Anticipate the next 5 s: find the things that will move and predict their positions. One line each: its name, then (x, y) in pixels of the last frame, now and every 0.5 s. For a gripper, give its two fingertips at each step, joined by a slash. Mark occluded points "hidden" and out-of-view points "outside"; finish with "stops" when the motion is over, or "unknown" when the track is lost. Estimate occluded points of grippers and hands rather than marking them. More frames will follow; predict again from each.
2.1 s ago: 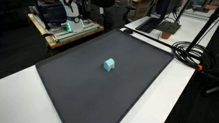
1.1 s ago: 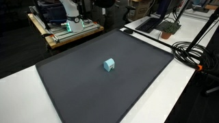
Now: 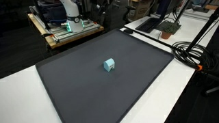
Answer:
gripper: (96, 12)/(99, 16) (96, 13)/(99, 17) (105, 22)/(104, 22) (117, 34)/(111, 32) (117, 37)/(111, 34) (116, 49)/(109, 44) (117, 56)/(109, 50) (117, 60)/(109, 54) (116, 65)/(107, 59) (116, 67)/(107, 60) (116, 68)/(107, 60)

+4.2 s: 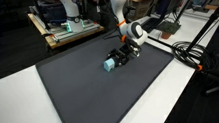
light blue toy house: (109, 65) (109, 65) (110, 65) (110, 65) (110, 64) (111, 60) stops
gripper: (115, 66)/(107, 60) (116, 67)/(107, 60) (115, 68)/(107, 61) (113, 67)/(108, 63) (114, 65)/(108, 61) (115, 60)/(110, 56) (115, 58)/(109, 54) (115, 58)/(109, 54) (115, 58)/(109, 54) (115, 58)/(109, 54) (114, 60)/(109, 56)

